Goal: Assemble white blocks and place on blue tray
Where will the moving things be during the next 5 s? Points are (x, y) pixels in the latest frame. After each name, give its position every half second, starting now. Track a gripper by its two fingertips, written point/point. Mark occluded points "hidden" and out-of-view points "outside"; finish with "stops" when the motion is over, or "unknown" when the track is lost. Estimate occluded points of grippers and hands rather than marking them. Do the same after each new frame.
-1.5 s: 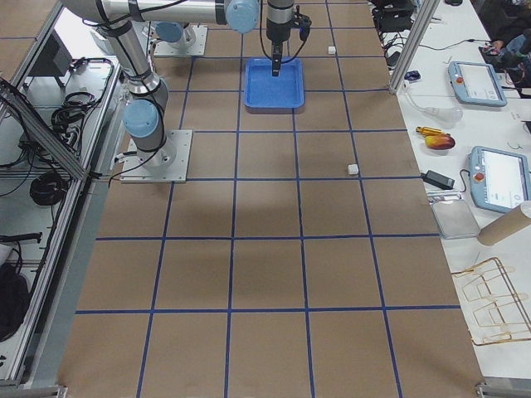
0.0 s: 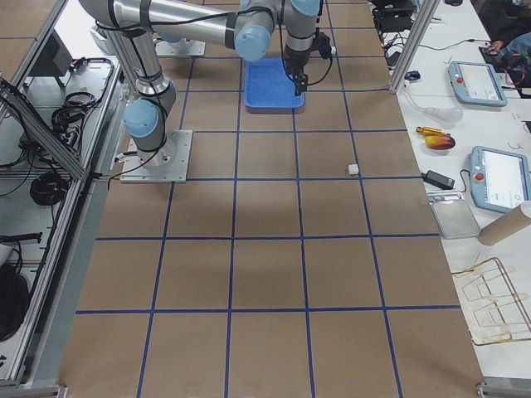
white block: (332, 50) (332, 50) (332, 50) (332, 50) (332, 50) (330, 49) (323, 48) (316, 47) (303, 50) (287, 57) (277, 72)
robot's left gripper: (316, 13)/(317, 23) (324, 31)/(325, 41) (327, 42)/(329, 52) (331, 44)/(332, 54) (333, 48)/(333, 55) (332, 47)/(333, 51) (330, 42)/(330, 46) (320, 43)/(320, 47) (305, 47)/(305, 51) (287, 55)/(288, 60) (277, 70)/(277, 75)
robot's right gripper: (289, 76)/(298, 95) (306, 113)/(325, 129) (314, 141)/(336, 152) (321, 153)/(344, 161) (330, 167)/(353, 169) (339, 176)/(362, 178) (343, 175)/(364, 175) (343, 173)/(364, 171) stops

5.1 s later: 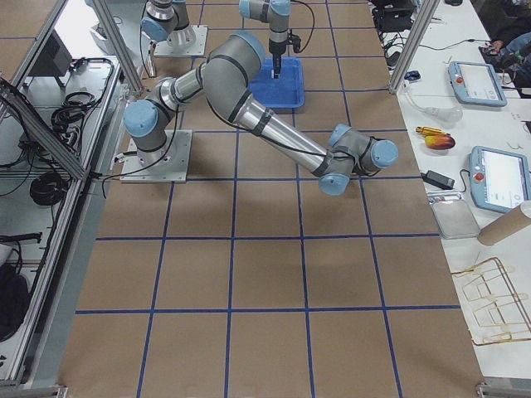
white block: hidden hidden hidden hidden hidden (290, 90) (284, 86) (280, 85) stops
robot's left gripper: (276, 72)/(277, 77) (275, 75)/(275, 80) (274, 77)/(275, 82) (274, 76)/(275, 83) (282, 64)/(283, 72) (285, 53)/(287, 60) (283, 52)/(285, 58) (281, 56)/(282, 60) (279, 61)/(279, 63) (276, 63)/(277, 65) (276, 64)/(276, 66)
robot's right gripper: (345, 172)/(358, 171) (348, 171)/(356, 171) (342, 148)/(350, 148) (329, 118)/(337, 119) (311, 100)/(319, 101) (290, 94)/(298, 95) (279, 87)/(287, 87) (275, 89)/(283, 89) stops

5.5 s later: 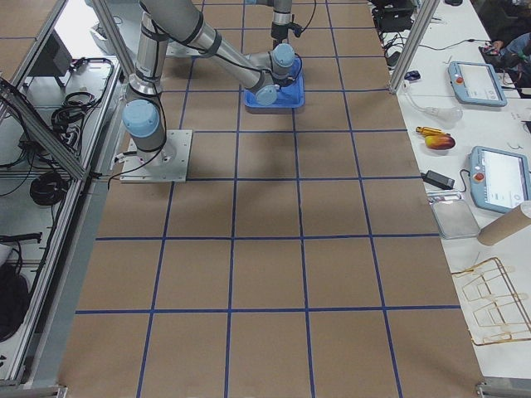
robot's right gripper: (272, 87)/(279, 87) (271, 87)/(278, 87) (270, 88)/(278, 88) (269, 88)/(277, 89) (267, 87)/(276, 89) (264, 85)/(281, 88) (265, 83)/(283, 88) (267, 74)/(283, 85) (276, 62)/(286, 79) (285, 65)/(288, 82) (289, 64)/(288, 81)

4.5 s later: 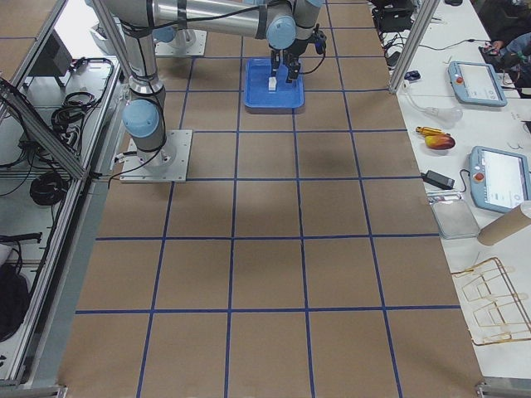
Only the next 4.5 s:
robot's left gripper: (273, 74)/(274, 75) (273, 75)/(274, 76) (272, 76)/(273, 77) (272, 76)/(272, 77) (284, 64)/(284, 65) (291, 37)/(291, 38) (291, 6)/(290, 8) outside outside outside
robot's right gripper: (285, 65)/(288, 82) (289, 65)/(288, 82) (295, 69)/(293, 86) (294, 66)/(291, 83) (287, 58)/(284, 74) (278, 52)/(275, 69) stops

